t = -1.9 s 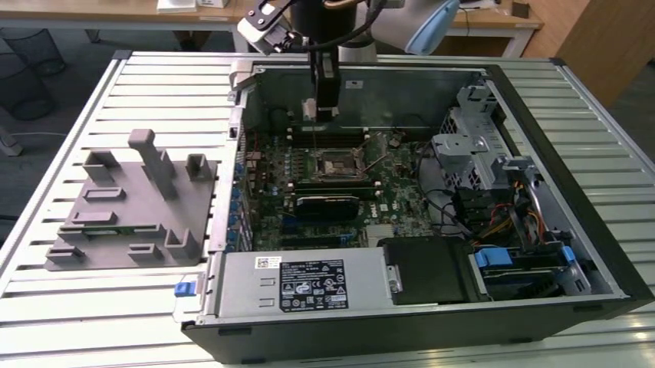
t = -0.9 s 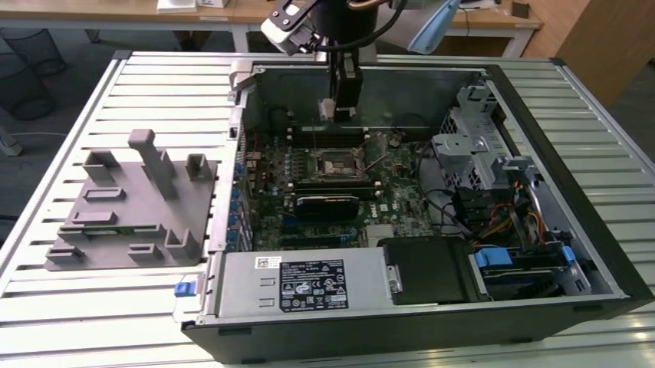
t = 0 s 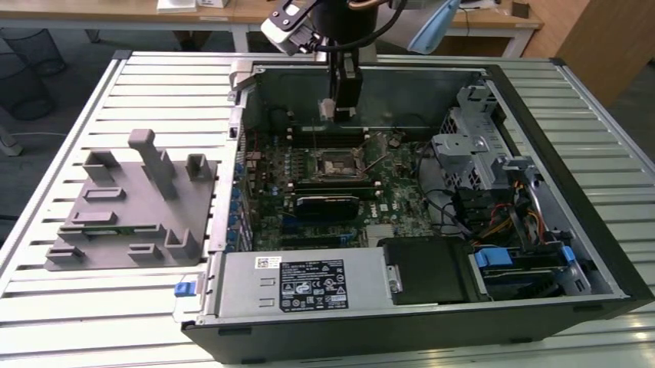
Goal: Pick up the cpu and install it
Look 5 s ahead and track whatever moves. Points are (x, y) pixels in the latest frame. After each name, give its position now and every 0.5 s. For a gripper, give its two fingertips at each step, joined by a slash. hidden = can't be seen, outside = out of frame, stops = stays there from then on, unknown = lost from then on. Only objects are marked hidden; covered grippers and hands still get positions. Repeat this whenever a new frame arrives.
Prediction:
square silver CPU: (337, 108) (337, 110) (337, 112) (337, 112) (337, 113) (336, 114) (336, 116) (336, 118) (336, 121) stops
gripper: (340, 126)/(336, 107) (340, 129)/(336, 109) (340, 130)/(336, 110) (340, 130)/(336, 110) (339, 130)/(336, 111) (339, 131)/(336, 112) (339, 133)/(336, 114) (339, 135)/(335, 116) (339, 139)/(335, 120) stops

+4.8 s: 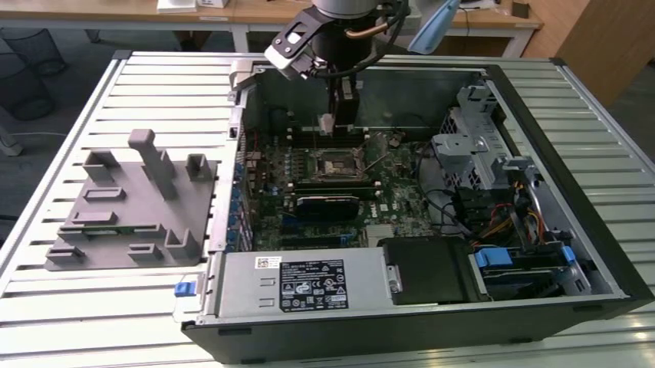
square silver CPU: (336, 123) (337, 124) (338, 127) (338, 131) stops

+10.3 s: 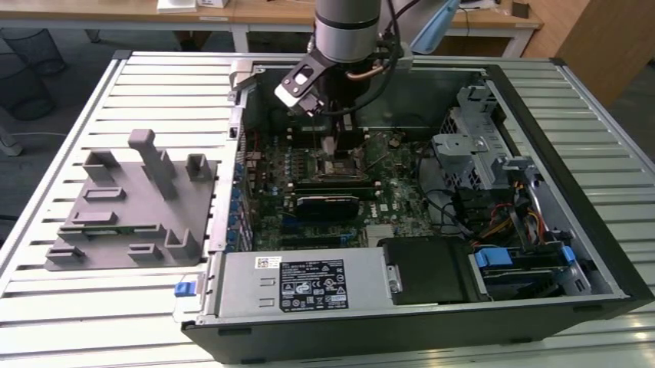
square silver CPU: (339, 145) (339, 147) (339, 149) (339, 151) (339, 153) (339, 154) (339, 155) stops

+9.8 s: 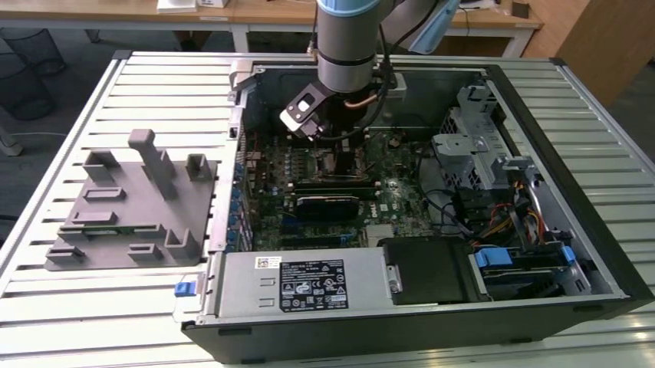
gripper: (339, 178)/(337, 157) (339, 174)/(337, 156) (339, 169)/(338, 157) (339, 164)/(338, 161) (339, 162)/(339, 161) (339, 161)/(339, 160) (339, 159)/(339, 159) (339, 158)/(339, 157) stops

